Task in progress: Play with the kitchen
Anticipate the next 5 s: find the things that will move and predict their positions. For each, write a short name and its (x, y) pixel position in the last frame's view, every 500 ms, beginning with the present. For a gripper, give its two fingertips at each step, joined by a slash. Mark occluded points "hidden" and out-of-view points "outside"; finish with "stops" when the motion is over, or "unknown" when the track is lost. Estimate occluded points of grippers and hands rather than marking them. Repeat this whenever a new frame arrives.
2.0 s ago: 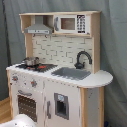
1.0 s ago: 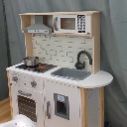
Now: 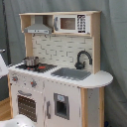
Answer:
white robot gripper: (5, 50)/(12, 64) (8, 48)/(13, 62) (11, 46)/(14, 60) (13, 44)/(15, 58) (15, 44)/(16, 58) (18, 44)/(17, 57) (20, 44)/(19, 57) (23, 45)/(21, 58) (24, 46)/(22, 58) (26, 47)/(24, 59) (27, 48)/(25, 60)

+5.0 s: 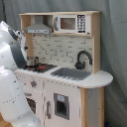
white robot gripper: (27, 48)/(25, 60) (28, 50)/(26, 61) (28, 51)/(26, 62) (29, 53)/(26, 63) (29, 54)/(27, 64) (30, 55)/(27, 65) (30, 55)/(27, 65) (30, 55)/(28, 65) (30, 55)/(28, 65) stops

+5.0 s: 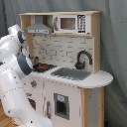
small silver pot: (31, 61) (31, 61) (31, 61) (32, 60) (32, 58) (34, 57) (37, 55) (39, 54) (42, 56) (44, 58) (46, 61)
white robot gripper: (30, 56)/(28, 65) (31, 56)/(29, 66) (32, 57)/(30, 65) (31, 59)/(31, 61) (32, 57)/(32, 58) (34, 55)/(34, 56) (36, 53)/(36, 55) (38, 53)/(38, 54) (41, 54)/(40, 56) (43, 56)/(43, 57) (45, 59)/(44, 60)

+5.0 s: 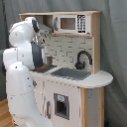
small silver pot: (46, 61) (47, 63) (48, 65) (50, 66) (53, 67) hidden (63, 62) (66, 64) (67, 68) (69, 72) (69, 74)
white robot gripper: (45, 59)/(44, 60) (46, 61)/(45, 63) (47, 63)/(47, 65) (49, 65)/(49, 66) (51, 66)/(51, 67) (56, 62)/(56, 64) (61, 61)/(60, 62) (64, 62)/(63, 63) (64, 66)/(63, 68) (65, 71)/(64, 72) (64, 69)/(62, 72)

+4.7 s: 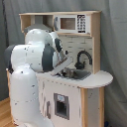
white robot gripper: (66, 72)/(64, 73) (64, 68)/(61, 71) (62, 63)/(57, 68) (59, 58)/(54, 64) (53, 51)/(47, 58) (46, 48)/(40, 55) (39, 44)/(34, 53) (33, 42)/(28, 51) (26, 41)/(22, 52) (19, 42)/(17, 54) (13, 43)/(11, 56)

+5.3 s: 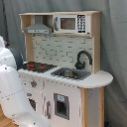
white robot gripper: (9, 44)/(8, 57) (4, 46)/(5, 60) outside outside outside outside outside outside outside outside outside

